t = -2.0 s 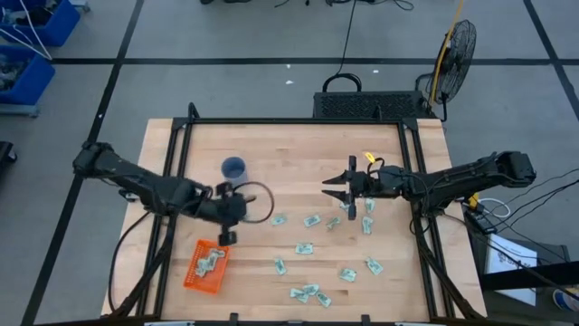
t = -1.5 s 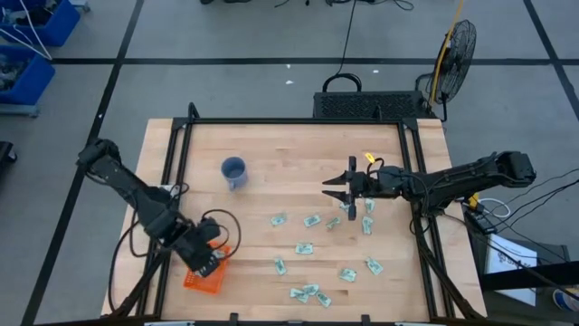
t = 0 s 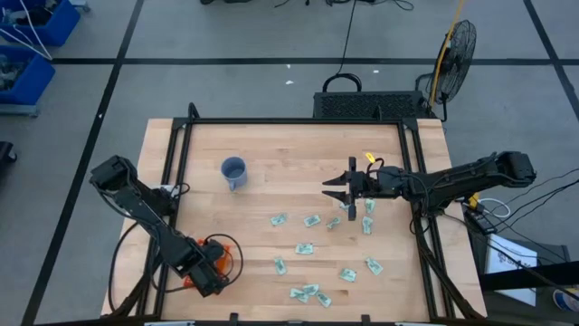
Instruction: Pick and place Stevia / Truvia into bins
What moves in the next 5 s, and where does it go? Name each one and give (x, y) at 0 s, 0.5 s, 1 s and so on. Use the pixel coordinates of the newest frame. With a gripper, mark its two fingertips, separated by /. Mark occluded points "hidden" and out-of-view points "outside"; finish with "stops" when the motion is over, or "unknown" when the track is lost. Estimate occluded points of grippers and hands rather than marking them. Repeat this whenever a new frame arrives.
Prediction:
green sweetener packet: (369, 205) (369, 205) hidden hidden hidden hidden hidden hidden hidden (253, 242) (227, 250)
robot's left gripper: (207, 274)/(212, 279) (213, 270)/(218, 275) (230, 247)/(232, 253) (238, 219)/(241, 226) (239, 218)/(241, 225) (240, 213)/(243, 220) (242, 208)/(244, 215) (246, 200)/(250, 206) (261, 195)/(265, 200) (258, 167)/(263, 171) (244, 151)/(249, 156)
robot's right gripper: (322, 190)/(323, 184) (323, 192)/(323, 186) (332, 196)/(333, 190) (355, 195)/(357, 189) (365, 196)/(367, 191) (363, 195)/(366, 191) (348, 197)/(348, 197) (334, 199)/(334, 199) (301, 215)/(301, 214) (249, 243)/(249, 243) (227, 248)/(227, 248)

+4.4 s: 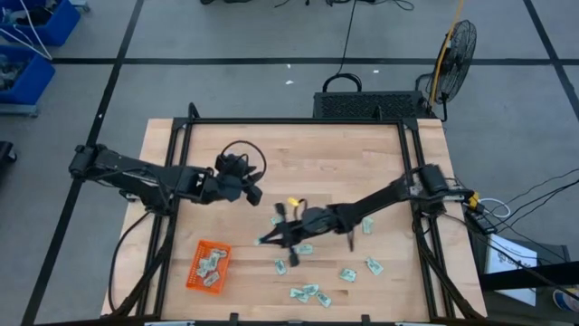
green sweetener packet: (259, 240) (229, 250) (217, 253) (220, 261) stops
robot's left gripper: (257, 168)/(262, 173) (247, 154)/(251, 160) (245, 149)/(249, 154) (246, 151)/(250, 156) (245, 176)/(248, 182) (257, 189)/(260, 195) (275, 206)/(278, 212) (282, 213)/(285, 219) (281, 213)/(283, 218) (281, 218)/(281, 218) (237, 230)/(237, 231)
robot's right gripper: (259, 242)/(259, 241) (231, 250)/(231, 249) (222, 254)/(221, 252) (222, 254)/(220, 244) (236, 255)/(233, 246) (282, 243)/(280, 235) (315, 235)/(313, 226) (322, 232)/(320, 223) stops

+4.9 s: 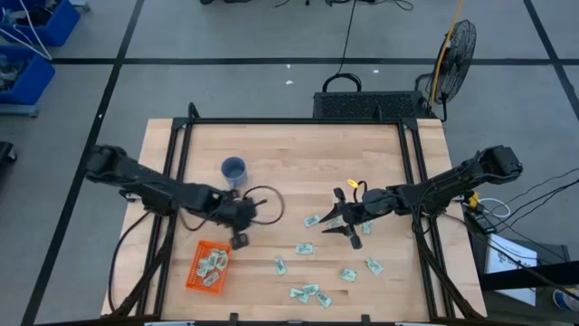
green sweetener packet: (333, 223) (333, 223) (333, 223) (333, 223) (333, 223) (333, 223) (333, 223) (333, 223) (333, 223) (330, 223) (322, 219)
robot's left gripper: (251, 225)/(251, 225) (211, 255)/(211, 256) (208, 259)/(209, 259) (209, 254)/(212, 259) (213, 250)/(217, 255) (230, 245)/(232, 251) (254, 208)/(258, 214) (256, 201)/(260, 207) stops
robot's right gripper: (322, 231)/(319, 223) (321, 231)/(319, 223) (321, 231)/(319, 223) (321, 231)/(319, 223) (321, 228)/(319, 220) (333, 219)/(332, 212) (334, 217)/(335, 210) (336, 220)/(336, 213) (332, 221)/(333, 214) (332, 220)/(332, 218) (323, 216)/(323, 216)

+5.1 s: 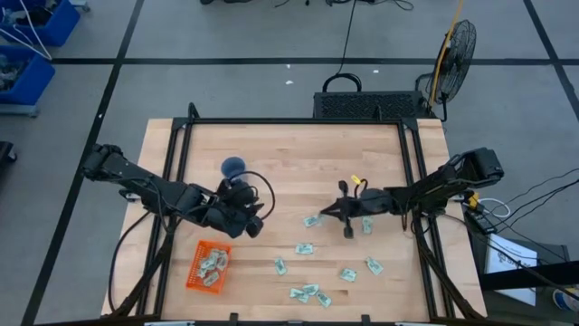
green sweetener packet: (319, 218) (317, 210) (315, 206) (315, 206) (314, 206) (314, 206) hidden hidden hidden hidden hidden
robot's left gripper: (260, 198)/(264, 204) (290, 205)/(294, 210) (314, 201)/(317, 206) (314, 203)/(318, 209) (317, 205)/(317, 206) (315, 206)/(315, 206) (269, 228)/(269, 228) (216, 259)/(216, 259) (214, 274)/(215, 274) (212, 270)/(215, 273) (211, 266)/(215, 270)
robot's right gripper: (320, 212)/(320, 212) (316, 202)/(316, 202) (316, 202)/(316, 202) (316, 202)/(316, 202) (316, 202)/(316, 202) (316, 205)/(316, 199) (316, 206)/(316, 198) (316, 206)/(316, 198) (316, 205)/(316, 198) (316, 205)/(316, 198) (309, 208)/(309, 201)

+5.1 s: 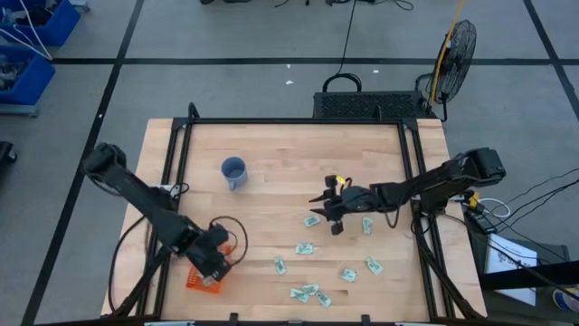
green sweetener packet: hidden hidden hidden hidden hidden hidden (314, 215) (313, 213) (304, 215) (297, 216) (295, 216)
robot's left gripper: (216, 260)/(220, 264) (236, 214)/(239, 219) (238, 207)/(241, 212) (238, 208)/(241, 212) (238, 208)/(241, 212) (238, 207)/(241, 212) (245, 209)/(248, 215) (277, 206)/(280, 212) (285, 207)/(286, 213) (291, 211)/(291, 218) (292, 208)/(291, 221)
robot's right gripper: (310, 209)/(309, 202) (335, 196)/(336, 189) (357, 202)/(360, 196) (366, 203)/(370, 198) (370, 204)/(372, 202) (352, 203)/(352, 203) (315, 213)/(315, 213) (314, 212)/(314, 212) (302, 214)/(302, 214) (296, 221)/(296, 221) (295, 217)/(295, 217)

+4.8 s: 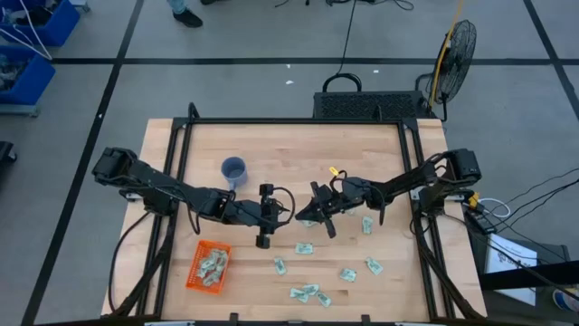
green sweetener packet: (295, 216) (295, 216) (295, 216) (283, 222) hidden (217, 257) hidden (212, 259) stops
robot's left gripper: (290, 211)/(290, 222) (295, 215)/(294, 225) (297, 217)/(297, 218) (291, 221)/(290, 222) (234, 240)/(234, 241) (201, 254)/(202, 256) (200, 252)/(204, 258) (220, 249)/(224, 256) (250, 227)/(252, 235) (269, 221)/(272, 229) (272, 211)/(274, 218)
robot's right gripper: (295, 217)/(295, 217) (295, 216)/(295, 216) (295, 217)/(294, 215) (296, 219)/(294, 212) (296, 214)/(294, 207) (294, 197)/(293, 189) (294, 194)/(293, 186) (294, 201)/(292, 194) (292, 217)/(290, 209) (320, 207)/(321, 199) (342, 207)/(344, 201)

